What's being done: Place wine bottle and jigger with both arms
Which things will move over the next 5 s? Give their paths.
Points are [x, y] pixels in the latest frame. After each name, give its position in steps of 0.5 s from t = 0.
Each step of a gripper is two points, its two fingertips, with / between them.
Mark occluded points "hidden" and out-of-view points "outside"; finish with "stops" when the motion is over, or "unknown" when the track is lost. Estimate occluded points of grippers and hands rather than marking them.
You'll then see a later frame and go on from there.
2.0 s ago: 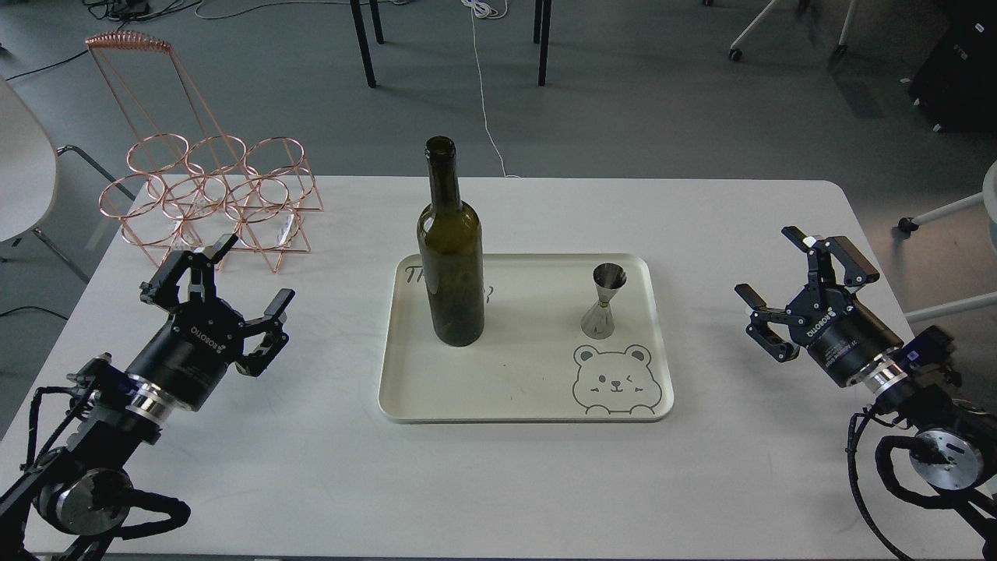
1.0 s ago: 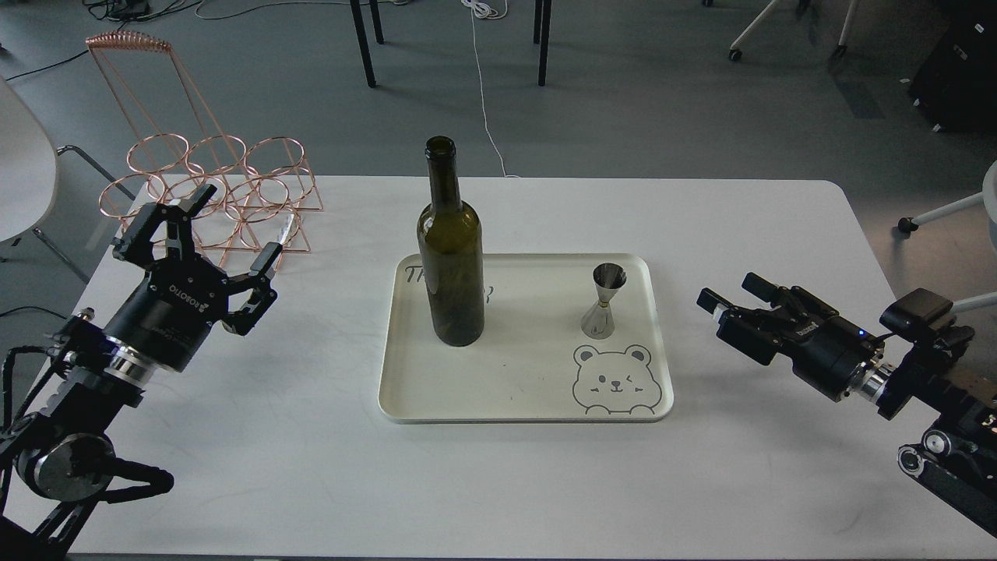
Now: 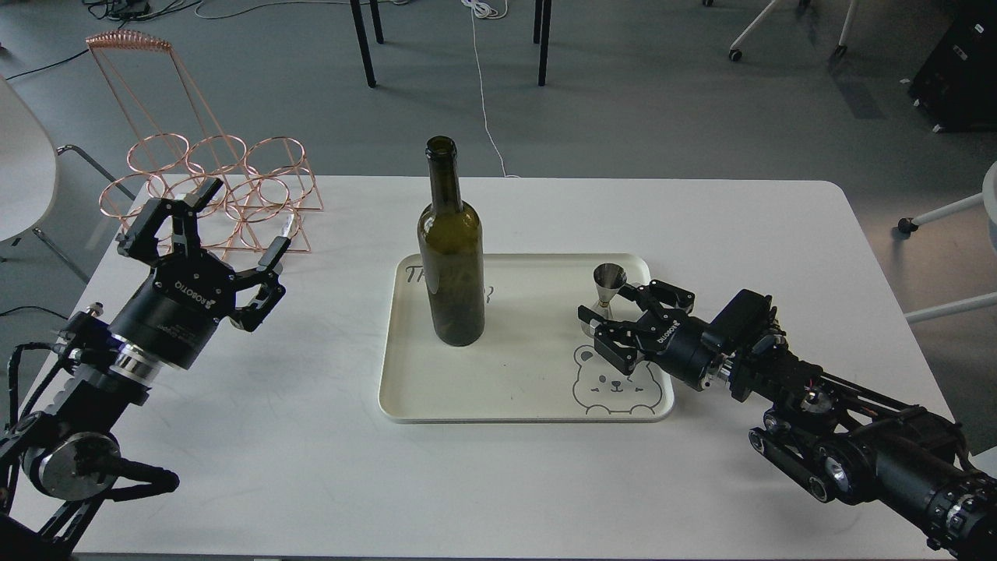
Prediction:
steel jigger: [604, 301] [608, 296] [611, 291] [675, 270] [788, 267] [782, 272] [773, 278] stops
robot's left gripper: [223, 185]/[288, 239] [226, 176]/[294, 231] [229, 179]/[296, 234] [229, 179]/[296, 234] [232, 179]/[300, 234] [236, 178]/[303, 233] [237, 178]/[305, 233] [237, 177]/[305, 232] [239, 179]/[307, 234] [239, 183]/[308, 238] [240, 189]/[309, 244]
robot's right gripper: [581, 311]/[604, 290] [584, 300]/[599, 287] [589, 296]/[596, 289] [657, 239]/[666, 233] [775, 258]/[785, 256] [757, 274]/[768, 273] [751, 271]/[771, 268] [738, 275]/[783, 268] [748, 297]/[796, 285] [766, 314]/[814, 299] [798, 340]/[846, 323]

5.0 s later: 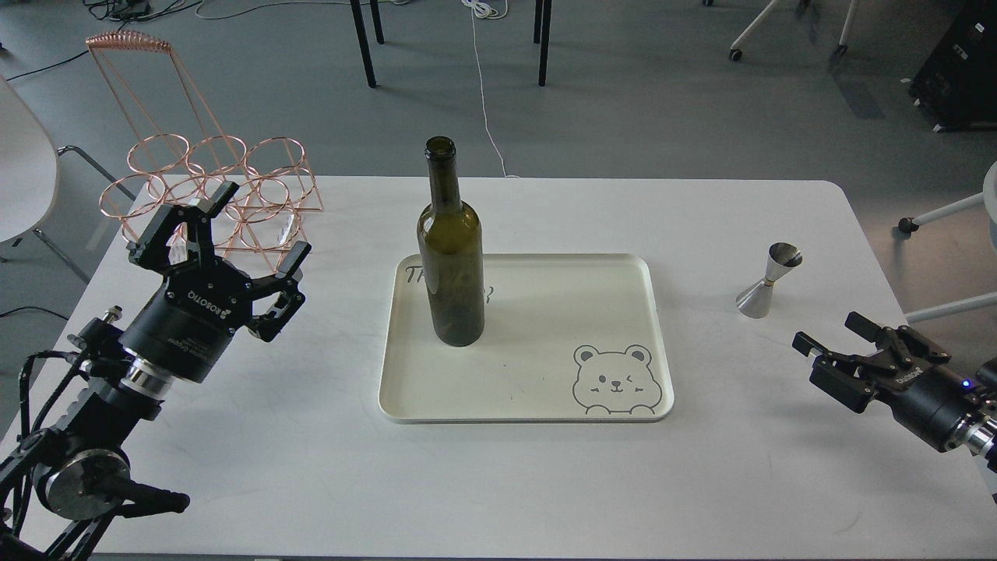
robot's left gripper: [240, 189]/[309, 244] [238, 189]/[307, 244] [238, 189]/[307, 244] [237, 188]/[307, 243] [244, 189]/[312, 244] [261, 186]/[317, 242] [371, 203]/[360, 202] [455, 238]/[414, 181] [465, 217]/[423, 168] [499, 213]/[460, 169] [502, 188]/[488, 173]
robot's right gripper: [796, 340]/[844, 322] [853, 323]/[894, 330] [973, 173]/[975, 226] outside/[922, 103] outside/[788, 49] [712, 96]/[663, 156] [696, 161]/[658, 217] stops

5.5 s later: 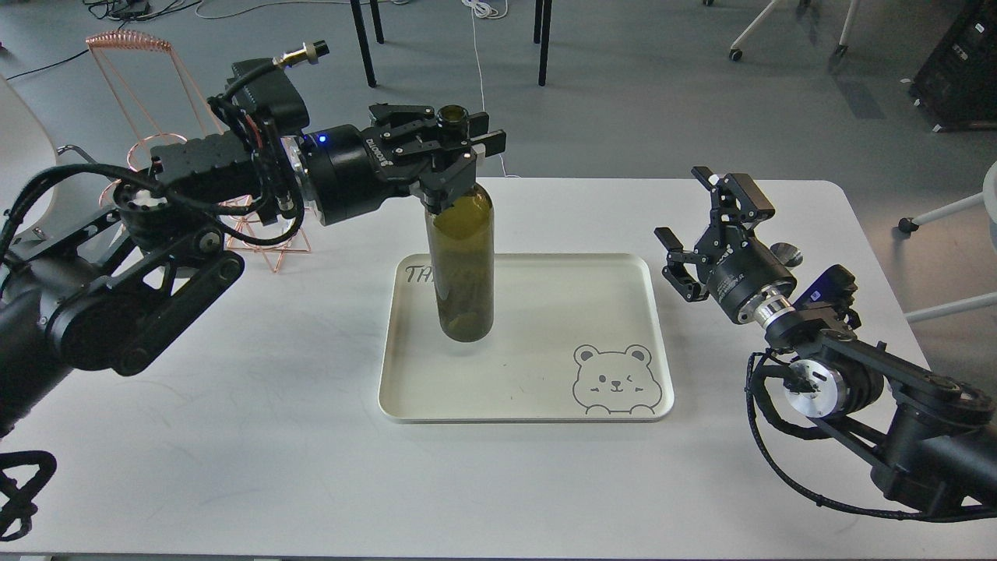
dark green wine bottle: [461, 242] [300, 107] [244, 74] [238, 72] [233, 85] [226, 95] [225, 101] [226, 111] [227, 122] [231, 133] [233, 142]
robot's left gripper: [503, 132]/[497, 126] outside outside outside outside outside outside outside outside [232, 18]/[222, 14] [232, 30]/[219, 25]
robot's right gripper: [698, 170]/[661, 226] [695, 175]/[660, 230] [693, 180]/[659, 235] [694, 179]/[660, 234] [695, 179]/[661, 234] [694, 179]/[660, 234] [696, 179]/[662, 234] [696, 179]/[662, 234] [697, 182]/[662, 236] [696, 186]/[662, 240] [694, 199]/[661, 253]

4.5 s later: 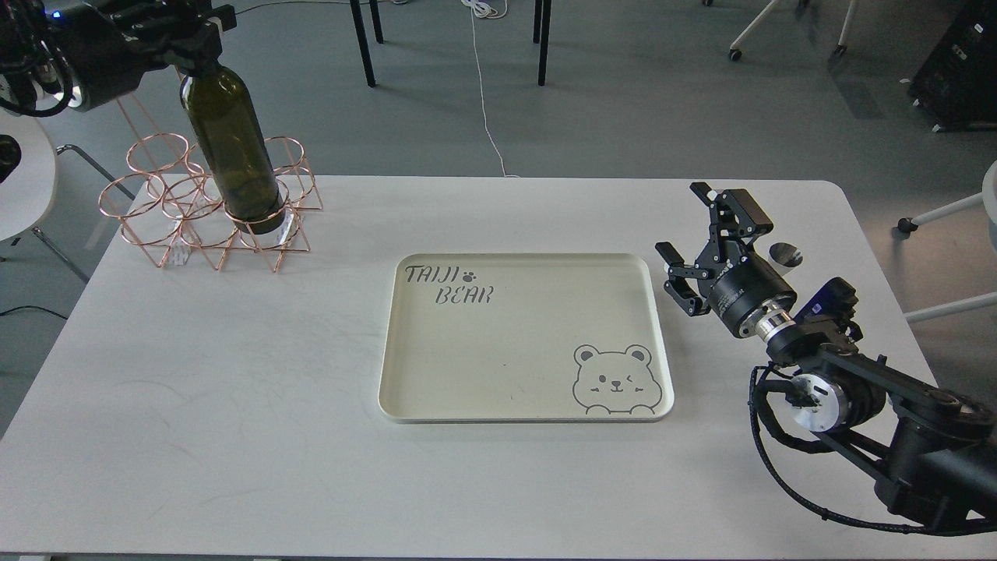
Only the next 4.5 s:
dark green wine bottle: [231, 132] [233, 142] [238, 154] [242, 165] [244, 173] stops
robot's left gripper: [232, 17]/[222, 13] [232, 29]/[219, 25] [234, 47]/[217, 41] [243, 62]/[223, 55] [252, 74]/[224, 65] [253, 54]/[194, 37] outside [413, 63]/[443, 127] [359, 198]/[400, 248] [318, 177]/[364, 226]
robot's right gripper: [696, 185]/[662, 240] [694, 199]/[661, 253] [694, 199]/[662, 253] [694, 199]/[662, 253] [693, 202]/[660, 256] [695, 201]/[662, 255] [711, 176]/[673, 230] [718, 174]/[678, 227] [717, 167]/[672, 220] [715, 169]/[669, 221]

